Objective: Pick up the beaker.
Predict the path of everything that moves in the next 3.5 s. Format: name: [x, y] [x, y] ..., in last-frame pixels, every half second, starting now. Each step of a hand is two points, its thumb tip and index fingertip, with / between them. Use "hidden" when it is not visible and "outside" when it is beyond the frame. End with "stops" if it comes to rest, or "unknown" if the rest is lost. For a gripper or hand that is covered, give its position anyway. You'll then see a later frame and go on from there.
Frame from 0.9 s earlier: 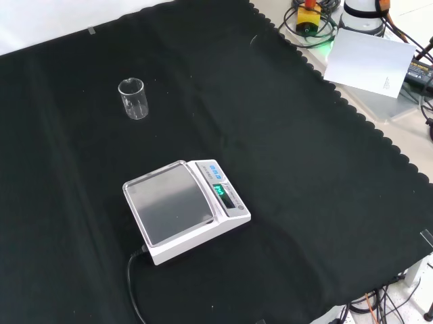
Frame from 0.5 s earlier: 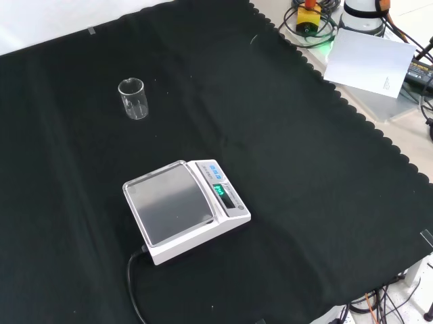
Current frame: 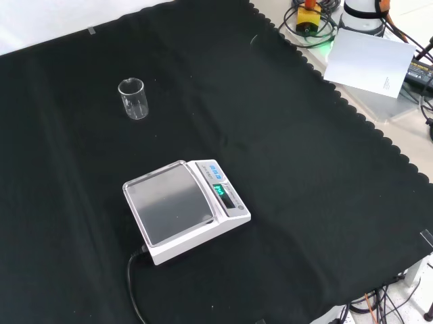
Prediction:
white five-fingered robot hand: outside outside [187, 28]/[127, 8] [164, 43]/[108, 18] [149, 73]/[95, 52] [149, 93]/[96, 77] [152, 102]/[101, 91] [156, 110]/[108, 103]

